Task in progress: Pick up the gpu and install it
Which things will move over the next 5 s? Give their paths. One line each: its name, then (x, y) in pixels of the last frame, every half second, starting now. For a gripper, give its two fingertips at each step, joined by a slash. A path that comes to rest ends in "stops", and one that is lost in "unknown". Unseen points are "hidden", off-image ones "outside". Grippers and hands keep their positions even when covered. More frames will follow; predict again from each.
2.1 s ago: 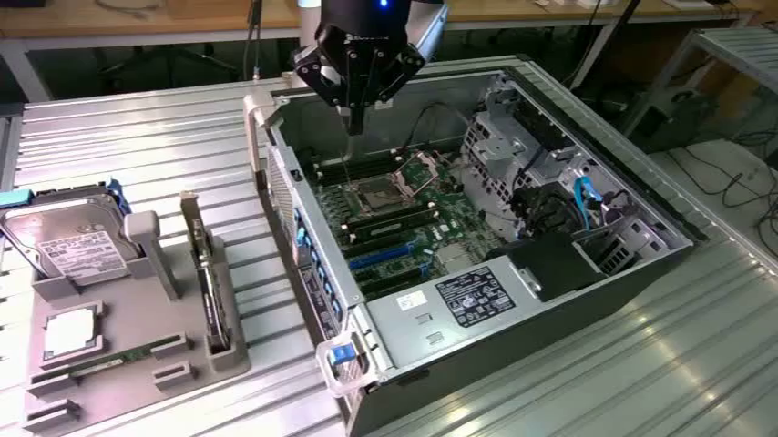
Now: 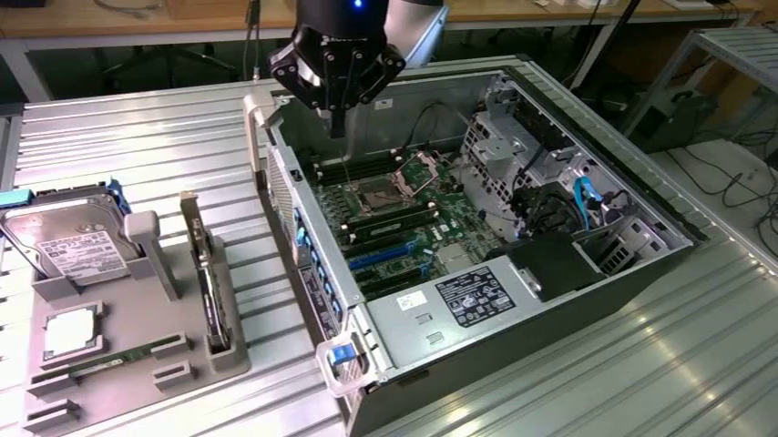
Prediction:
gripper: (336, 132)/(335, 132) (332, 133)/(332, 133) (328, 134)/(328, 134) (325, 134)/(325, 134) (321, 135)/(321, 135) (318, 136)/(317, 136) (313, 136)/(313, 136) (310, 137)/(309, 137) (306, 138)/(305, 138) (302, 139)/(301, 139) (299, 139)/(298, 139)

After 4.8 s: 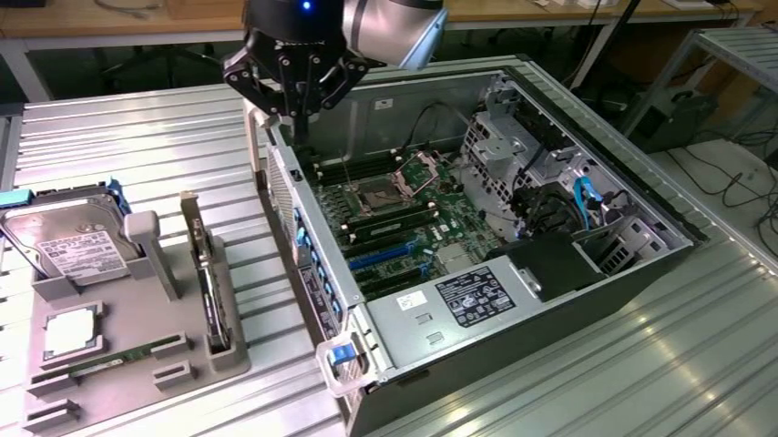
gripper: (300, 139)/(300, 139) (297, 140)/(297, 140) (294, 140)/(294, 140) (291, 141)/(291, 141) (289, 142)/(288, 142) (286, 143)/(285, 143) (282, 144)/(282, 144) (278, 147)/(277, 148) (269, 152)/(269, 152) (263, 155)/(262, 155) (257, 160)/(256, 160)

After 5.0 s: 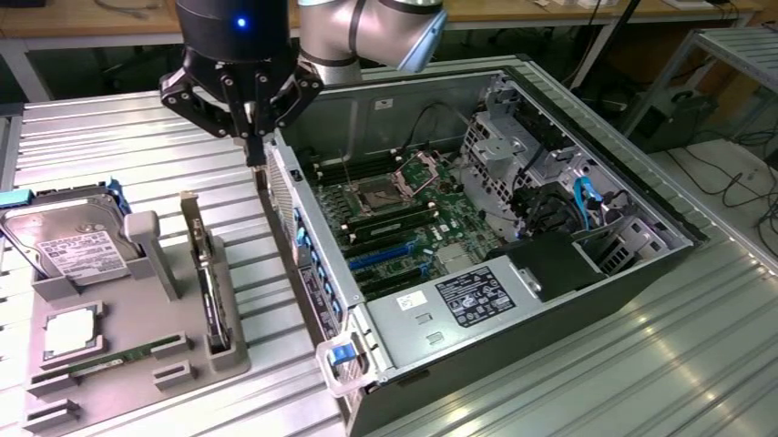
gripper: (257, 160)/(256, 160) (250, 165)/(250, 165) (245, 170)/(245, 170) (240, 175)/(239, 175) (235, 179)/(234, 179) (230, 183)/(229, 183) (224, 187)/(223, 187) (216, 190)/(215, 190) (207, 192)/(206, 192) (195, 194)/(195, 195) (187, 196)/(186, 196)

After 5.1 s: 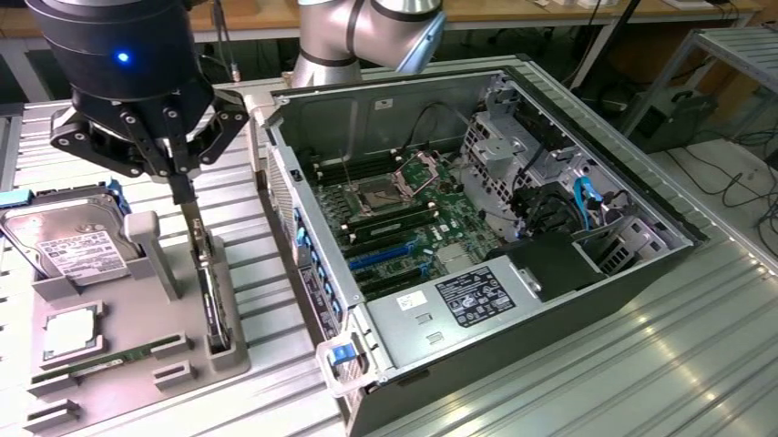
gripper: (186, 197)/(185, 197) (178, 198)/(178, 198) (169, 200)/(168, 201) (165, 201)/(164, 201) (165, 201)/(164, 201) (165, 201)/(164, 202) (173, 200)/(156, 203) (186, 196)/(142, 205) (194, 193)/(131, 206) (198, 195)/(129, 210) (200, 200)/(131, 215)

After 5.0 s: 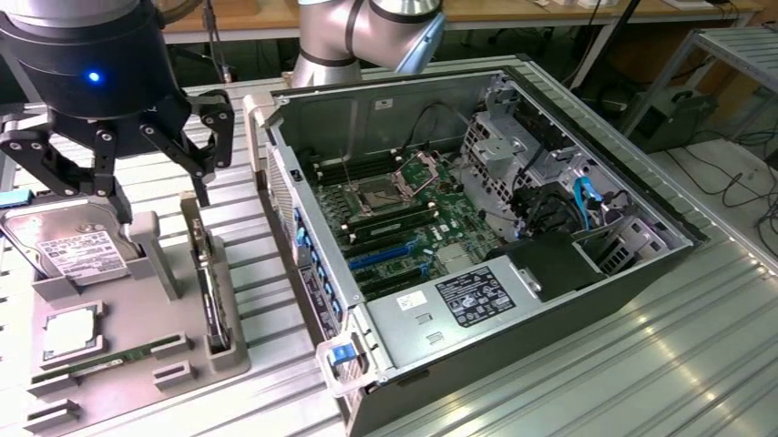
gripper: (200, 200)/(131, 215) (202, 206)/(134, 221) (203, 211)/(137, 227) (204, 215)/(138, 230) (206, 220)/(141, 235) (206, 224)/(142, 239) (208, 236)/(147, 251) (209, 239)/(148, 255) (210, 242)/(149, 257) stops

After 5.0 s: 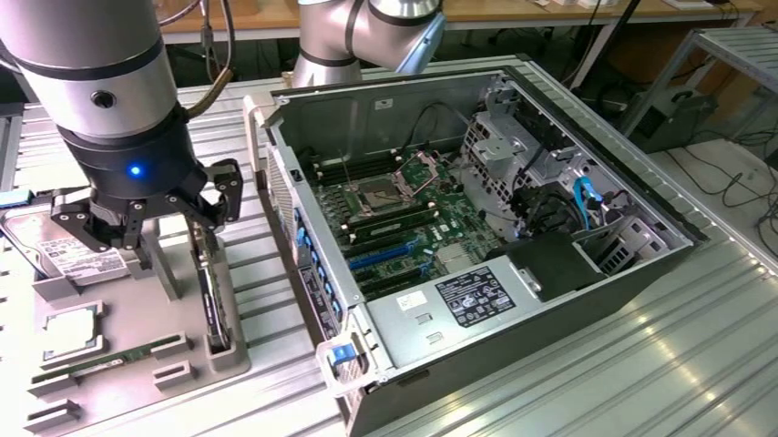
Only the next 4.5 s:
gripper: (211, 247)/(152, 262) (212, 250)/(153, 265) (215, 256)/(157, 271) (219, 260)/(162, 276) (220, 265)/(164, 280) (227, 272)/(173, 287) (229, 278)/(176, 292) (231, 283)/(179, 297) (232, 286)/(181, 300) (232, 288)/(183, 303)

